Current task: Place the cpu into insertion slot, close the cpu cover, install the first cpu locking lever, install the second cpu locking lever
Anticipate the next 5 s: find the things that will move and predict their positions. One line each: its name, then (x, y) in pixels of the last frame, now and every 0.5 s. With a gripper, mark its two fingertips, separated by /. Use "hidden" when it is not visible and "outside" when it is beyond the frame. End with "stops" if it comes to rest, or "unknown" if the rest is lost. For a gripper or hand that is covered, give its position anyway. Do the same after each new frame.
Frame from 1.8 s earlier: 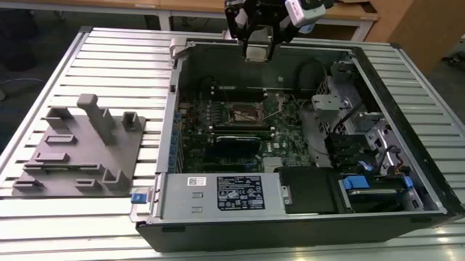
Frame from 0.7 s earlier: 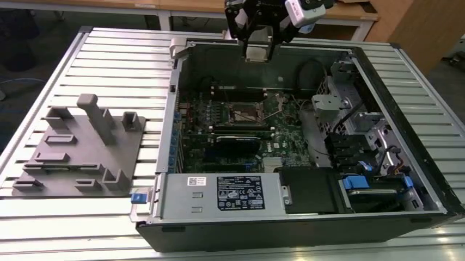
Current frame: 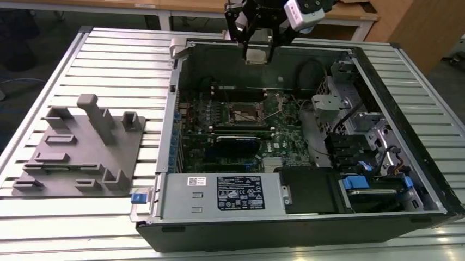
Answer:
silver CPU chip: (256, 57) (256, 57) (256, 57) (256, 58) (256, 59) (256, 60) (255, 63) (255, 66) (254, 70) (254, 72) (253, 74)
gripper: (266, 65)/(244, 64) (266, 66)/(244, 65) (265, 67)/(244, 66) (266, 67)/(245, 66) (266, 67)/(245, 66) (266, 68)/(245, 67) (265, 71)/(245, 70) (265, 74)/(244, 73) (264, 78)/(244, 77) (263, 79)/(243, 79) (262, 82)/(242, 81)

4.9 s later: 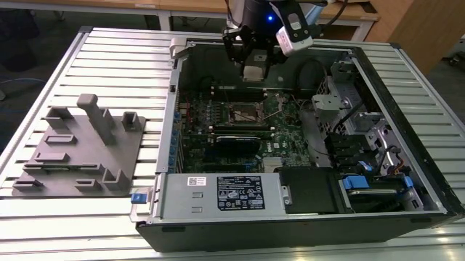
silver CPU chip: (253, 73) (251, 77) (251, 79) (250, 80) (250, 82) (250, 83) stops
gripper: (262, 81)/(242, 81) (261, 84)/(241, 84) (260, 87)/(241, 87) (260, 88)/(241, 88) stops

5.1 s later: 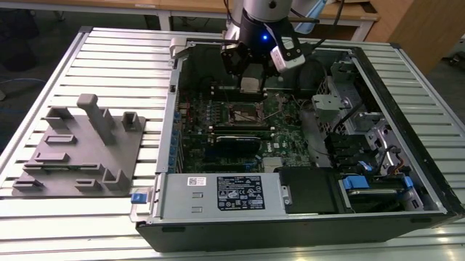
silver CPU chip: (250, 86) (249, 87) (249, 88) (248, 89) (248, 90) (249, 92) (249, 94) (249, 95) stops
gripper: (259, 92)/(240, 91) (259, 94)/(240, 93) (258, 95)/(240, 94) (258, 95)/(240, 94) (258, 96)/(240, 95) (258, 98)/(239, 97) (258, 100)/(239, 100) (258, 102)/(240, 102) stops

